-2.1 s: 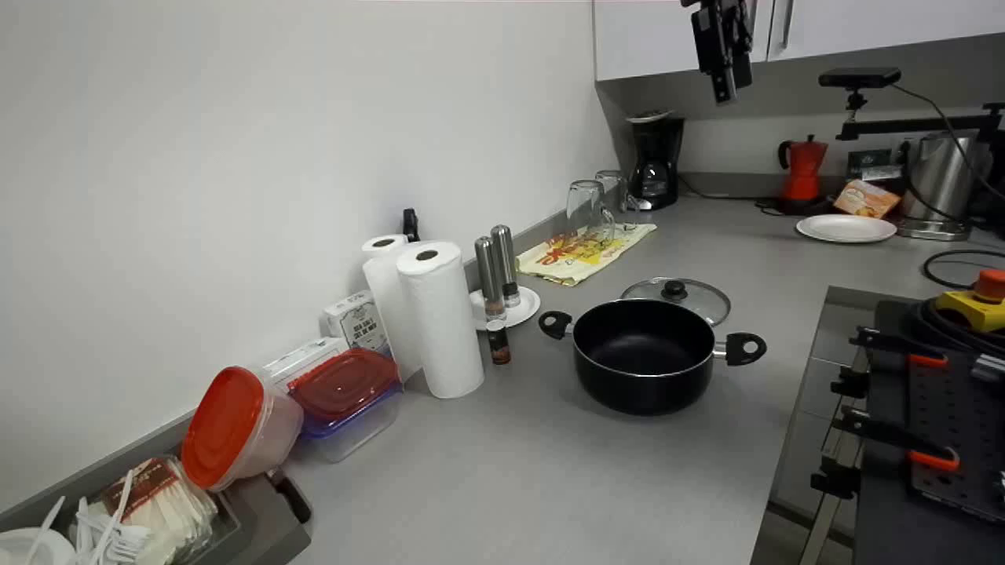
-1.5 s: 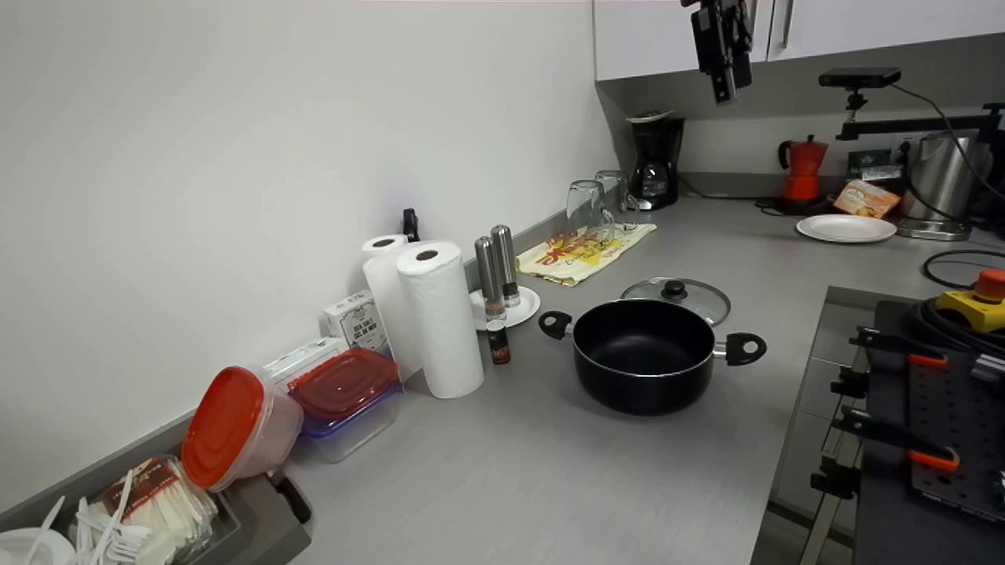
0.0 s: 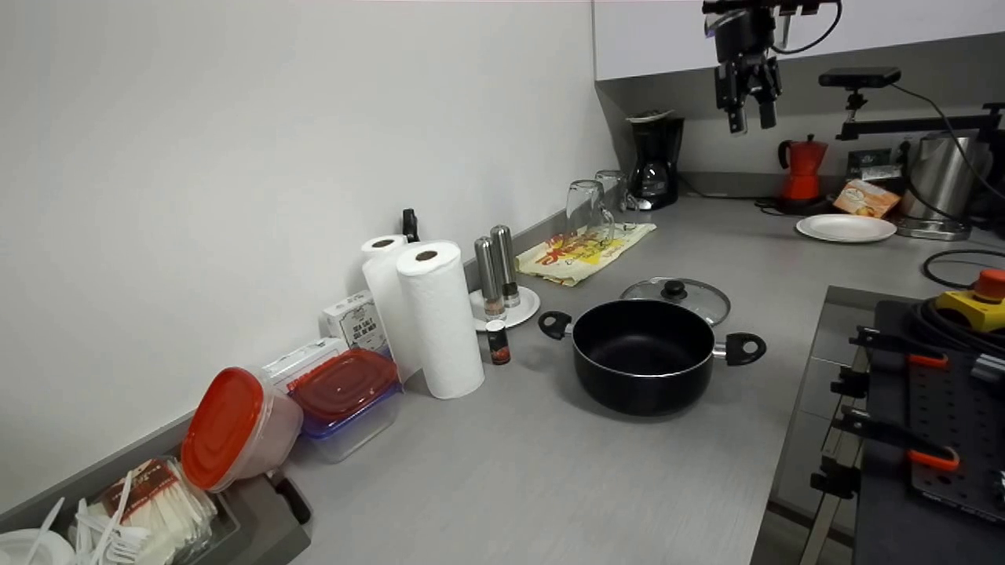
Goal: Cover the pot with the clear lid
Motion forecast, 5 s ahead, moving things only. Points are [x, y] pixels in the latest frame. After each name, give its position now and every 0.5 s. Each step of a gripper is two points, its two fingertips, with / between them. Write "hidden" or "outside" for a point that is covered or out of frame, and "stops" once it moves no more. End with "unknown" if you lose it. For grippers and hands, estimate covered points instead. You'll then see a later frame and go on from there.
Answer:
gripper: [770, 128]/[741, 137] [729, 200]/[699, 210] [720, 231]/[687, 243] [706, 246]/[671, 257] [691, 224]/[656, 232] [701, 226]/[665, 234] [696, 246]/[660, 254] [699, 275]/[662, 281] [697, 271]/[662, 276] [687, 269]/[652, 274] [687, 275]/[652, 281]

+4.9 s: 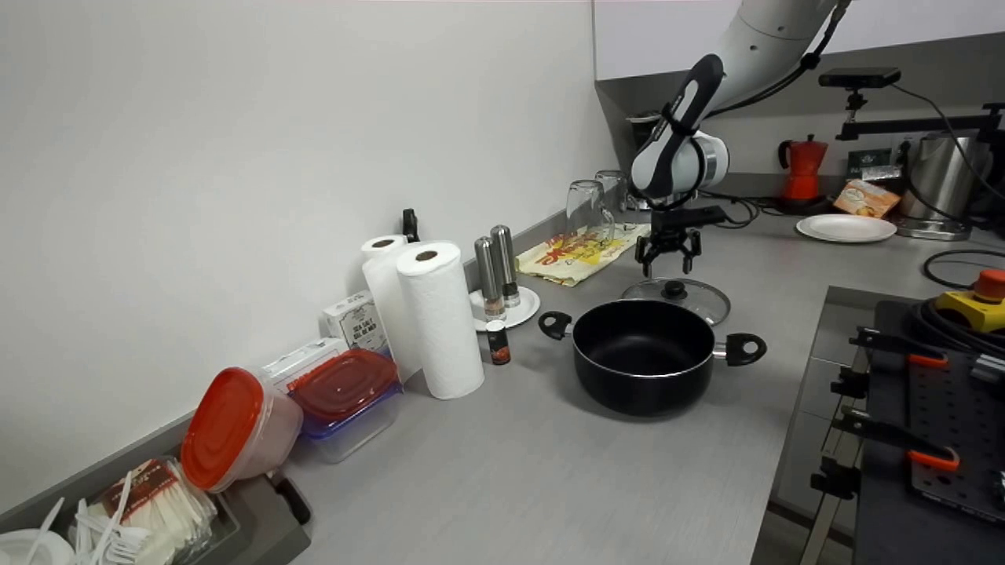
clear glass lid with black knob: [675, 303] [675, 303] [675, 303] [672, 303] [671, 303] [669, 281] [675, 254] [694, 223] [695, 207] [665, 215] [652, 240]
gripper: [686, 274]/[651, 279] [690, 279]/[655, 285] [690, 287]/[659, 292] [683, 291]/[664, 294] [683, 290]/[664, 294] [681, 268]/[662, 271] [683, 239]/[664, 242] [708, 203]/[687, 208] [707, 183]/[686, 188] [676, 189]/[657, 195] [661, 215]/[643, 223]

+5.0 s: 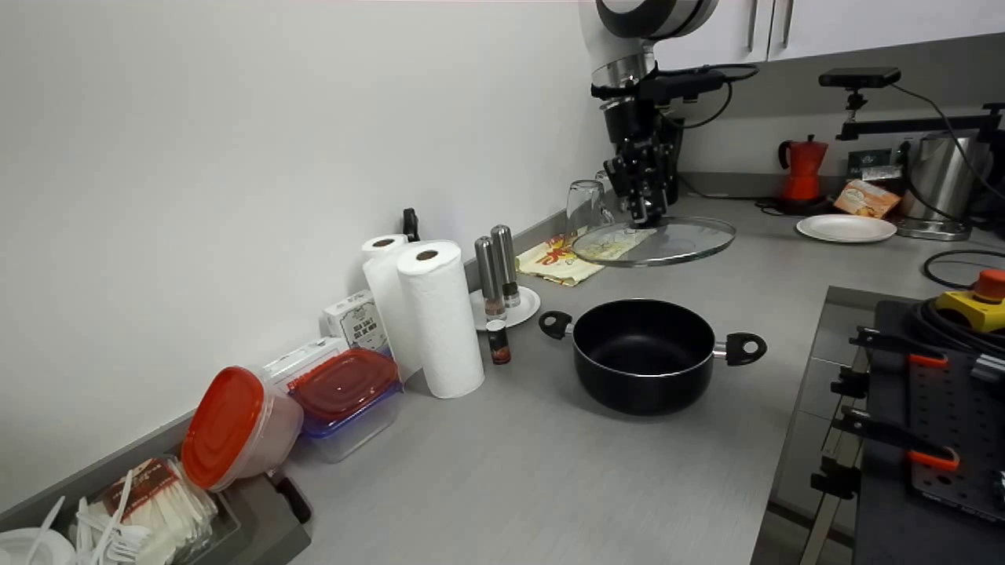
clear glass lid with black knob: [652, 240] [655, 259] [641, 271] [642, 286] [645, 301] [644, 311] [643, 316] [645, 322] stops
gripper: [661, 215]/[643, 223] [663, 233]/[645, 242] [649, 248]/[630, 256] [650, 260]/[631, 268] [653, 276]/[634, 286] [656, 291]/[637, 301] [648, 287]/[628, 296] [654, 295]/[634, 304] [655, 304]/[634, 313] stops

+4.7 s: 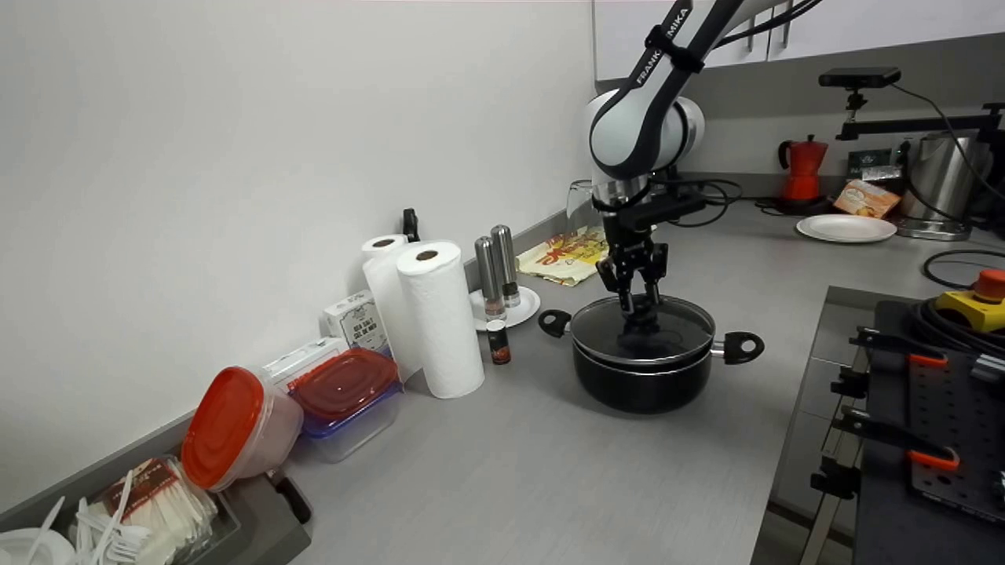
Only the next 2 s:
gripper: [652, 305]/[631, 313] [653, 309]/[632, 317] [651, 310]/[630, 317] [657, 306]/[626, 317] [670, 281]/[627, 293]

